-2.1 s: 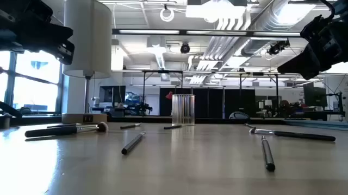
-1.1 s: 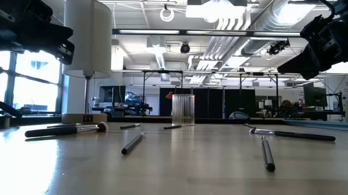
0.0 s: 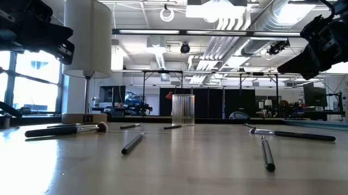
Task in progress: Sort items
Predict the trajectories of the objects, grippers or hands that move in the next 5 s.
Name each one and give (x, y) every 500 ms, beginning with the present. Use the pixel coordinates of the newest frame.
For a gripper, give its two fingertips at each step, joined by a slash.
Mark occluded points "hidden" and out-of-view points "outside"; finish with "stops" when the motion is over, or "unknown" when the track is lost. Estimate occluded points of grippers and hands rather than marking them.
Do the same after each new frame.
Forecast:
large black makeup brush with round bristles: (66, 130) (66, 130) (66, 130) (66, 130) (66, 130) (67, 130) (68, 130) (79, 125) (129, 90) (193, 46) (206, 50)
robot's left gripper: (69, 35)/(69, 35) (69, 35)/(69, 35) (77, 25)/(77, 25) (110, 39)/(110, 39) (104, 88)/(106, 88) (103, 116)/(109, 114) (95, 133)/(102, 133) (106, 132)/(106, 132) (156, 90)/(156, 89) (217, 20)/(217, 20) (207, 30)/(207, 30)

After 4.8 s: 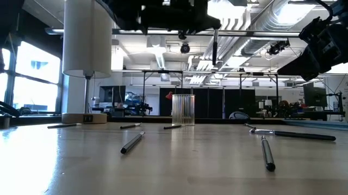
large black makeup brush with round bristles: (215, 43) (191, 61) (190, 73) (188, 74) (184, 80) (184, 82) (184, 82) (184, 93) (184, 106) stops
robot's left gripper: (220, 22)/(220, 22) (194, 44)/(194, 44) (195, 55)/(195, 55) (191, 57)/(191, 57) (190, 64)/(190, 64) (189, 66)/(189, 66) (189, 66)/(189, 66) (187, 66)/(191, 66) (190, 53)/(196, 52) (222, 14)/(228, 11) (223, 20)/(232, 11)

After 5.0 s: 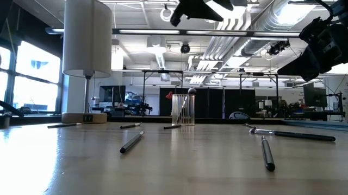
robot's left gripper: (223, 20)/(232, 11) (200, 54)/(200, 53) (167, 122)/(167, 122) (123, 115)/(123, 115) (94, 91)/(94, 91) (89, 86)/(89, 86) (96, 86)/(96, 86) stops
robot's right gripper: (279, 73)/(279, 73) (277, 70)/(277, 70) (273, 58)/(273, 59) (245, 54)/(245, 54) (240, 82)/(241, 82) (244, 106)/(252, 105) (247, 124)/(255, 123) (243, 126)/(248, 125) (245, 126)/(249, 126) (248, 126)/(249, 126) (244, 106)/(244, 106)

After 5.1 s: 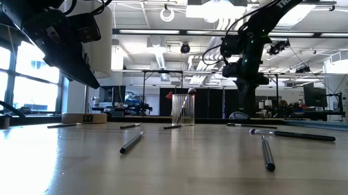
thin black makeup brush with dark bristles: (251, 126) (251, 126) (251, 126) (244, 111) (224, 87) (180, 70) (179, 90) (180, 100) (180, 104) stops
robot's left gripper: (98, 86)/(98, 86) (99, 85)/(99, 85) (99, 85)/(99, 85) (100, 85)/(100, 85) (101, 84)/(101, 84) (101, 84)/(101, 84) (101, 84)/(101, 84) (101, 84)/(101, 84) (101, 84)/(101, 84) (110, 83)/(111, 77) (133, 63)/(141, 57)
robot's right gripper: (241, 103)/(241, 103) (228, 112)/(230, 112) (230, 127)/(233, 126) (237, 125)/(237, 125) (203, 72)/(203, 72) (172, 54)/(173, 55) (173, 75)/(174, 76) (178, 69)/(180, 70) (200, 50)/(200, 51) (248, 67)/(248, 68) (299, 110)/(299, 110)

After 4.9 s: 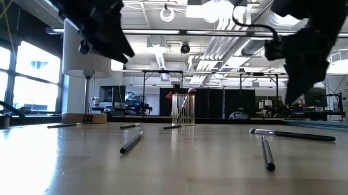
slim black makeup brush with silver ferrule: (131, 126) (131, 126) (131, 126) (131, 126) (131, 126) (130, 124) (150, 101) (185, 69) (186, 69) (187, 70) (185, 76)
robot's left gripper: (129, 61)/(135, 56) (134, 89)/(145, 86) (135, 109)/(146, 109) (139, 114)/(149, 115) (139, 125)/(149, 126) (141, 128)/(142, 128) (159, 108)/(159, 108) (219, 27)/(219, 27) (213, 28)/(213, 28) (189, 40)/(189, 40) (190, 59)/(190, 59)
robot's right gripper: (289, 105)/(289, 105) (315, 111)/(315, 111) (314, 107)/(314, 107) (304, 103)/(304, 103) (302, 102)/(302, 102) (301, 102)/(301, 102) (300, 100)/(300, 101) (298, 99)/(298, 99) stops

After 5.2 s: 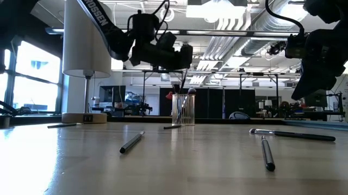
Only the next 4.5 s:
slim black makeup brush with silver ferrule: (183, 82) (183, 88) (180, 107) stops
robot's left gripper: (190, 65)/(190, 65) (190, 72)/(190, 72) (190, 73)/(193, 72) (200, 47)/(205, 44) (224, 26)/(226, 25) (212, 37)/(212, 37) (154, 77)/(154, 77) (140, 76)/(140, 76) (144, 78)/(144, 78) (144, 79)/(144, 79)
robot's right gripper: (295, 99)/(295, 99) (295, 99)/(295, 99) (295, 99)/(295, 99) (293, 98)/(293, 98) (292, 97)/(292, 97) (301, 97)/(301, 97) (304, 85)/(304, 85) outside outside outside

